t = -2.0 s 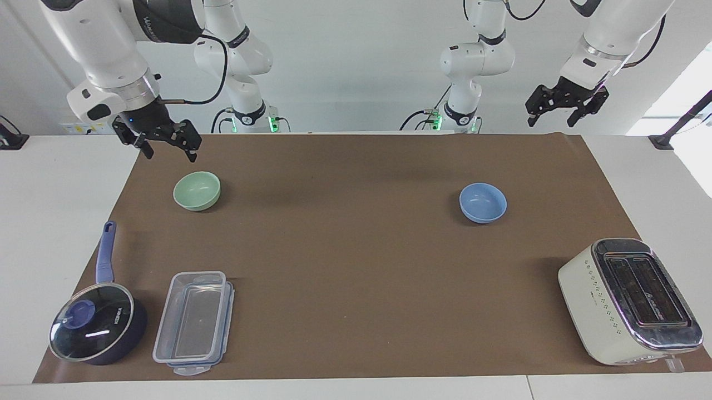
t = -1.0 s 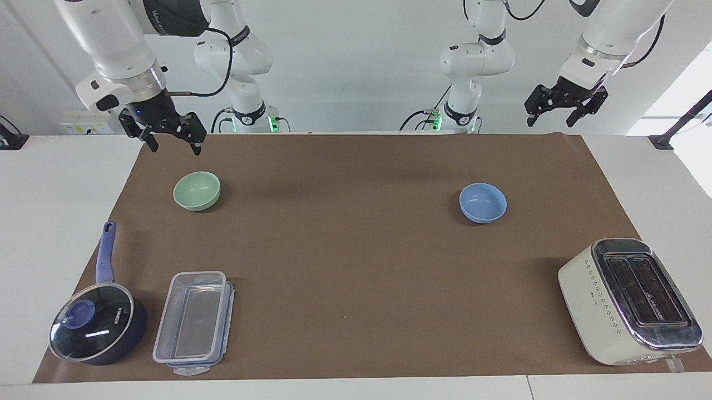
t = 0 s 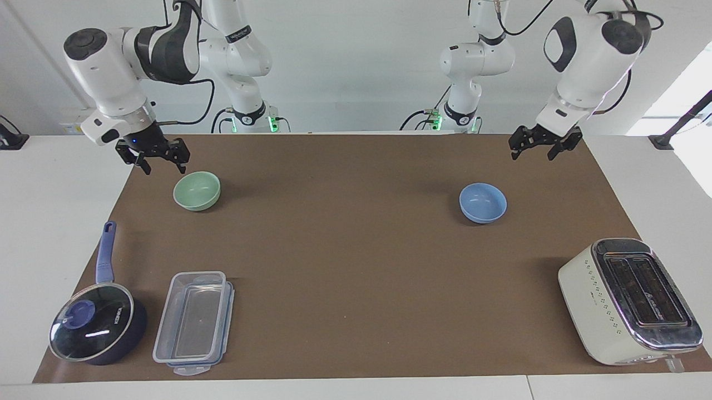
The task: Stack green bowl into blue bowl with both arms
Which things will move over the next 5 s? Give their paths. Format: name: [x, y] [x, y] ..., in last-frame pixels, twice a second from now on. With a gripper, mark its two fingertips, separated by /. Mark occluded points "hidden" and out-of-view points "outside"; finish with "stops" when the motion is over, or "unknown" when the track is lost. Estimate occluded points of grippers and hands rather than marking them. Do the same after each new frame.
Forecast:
green bowl: [197, 191] [197, 191] [197, 191] [197, 191] [195, 193] [195, 189] [216, 181] [242, 174] [266, 168] [285, 168] [318, 175]
blue bowl: [483, 203] [483, 203] [483, 203] [482, 203] [480, 204] [478, 203] [465, 198] [410, 197] [361, 199] [349, 199] [349, 199]
robot's left gripper: [513, 162]/[546, 162] [484, 187]/[514, 188] [475, 190]/[503, 192] [475, 191]/[503, 194] [480, 195]/[496, 197] [490, 198]/[500, 199] [502, 200]/[504, 200] [406, 191]/[407, 191] [368, 198]/[369, 198] [374, 195]/[394, 194] [472, 173]/[503, 172]
robot's right gripper: [151, 173]/[183, 173] [159, 189]/[190, 189] [162, 193]/[190, 195] [168, 196]/[188, 196] [175, 196]/[177, 196] [169, 192]/[171, 192] [190, 183]/[192, 183] [216, 175]/[218, 175] [242, 170]/[244, 170] [258, 171]/[260, 171] [293, 178]/[295, 178]

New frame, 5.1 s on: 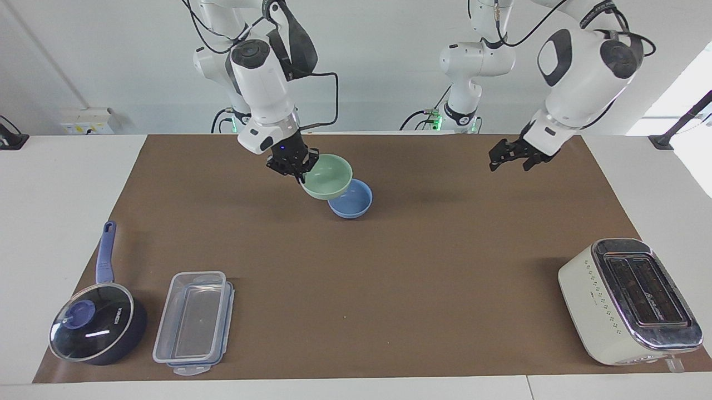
green bowl: [326, 177] [350, 189] [352, 190] [352, 188] [351, 190] stops
robot's left gripper: [494, 168]/[525, 168] [530, 140]/[566, 139] [529, 138]/[565, 137] [532, 134]/[569, 133] [534, 137]/[571, 136] [533, 135]/[569, 133] [534, 133]/[571, 132] [534, 132]/[570, 131] [536, 126]/[573, 124] [537, 122]/[573, 119] [533, 121]/[569, 119]
robot's right gripper: [301, 182]/[302, 182] [328, 197]/[330, 197] [329, 197]/[330, 197] [330, 194]/[332, 194] [328, 194]/[334, 193] [305, 190]/[334, 186] [258, 178]/[290, 178] [214, 178]/[248, 181] [194, 179]/[228, 182] [182, 172]/[218, 175] [173, 165]/[210, 169]

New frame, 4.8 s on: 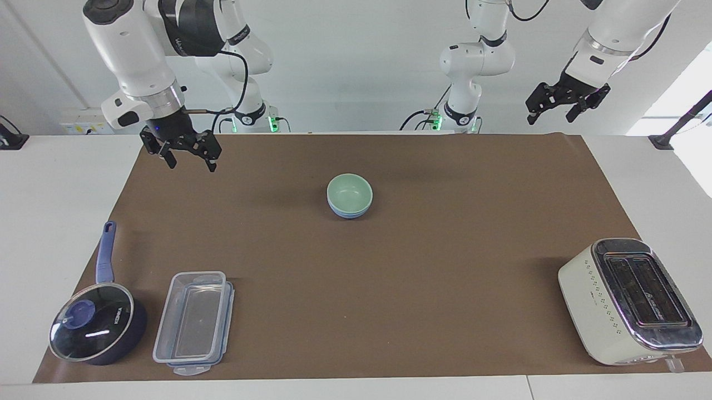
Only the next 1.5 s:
robot's right gripper: [176, 166]/[213, 170] [165, 160]/[204, 164] [164, 156]/[204, 158] [165, 154]/[205, 157]

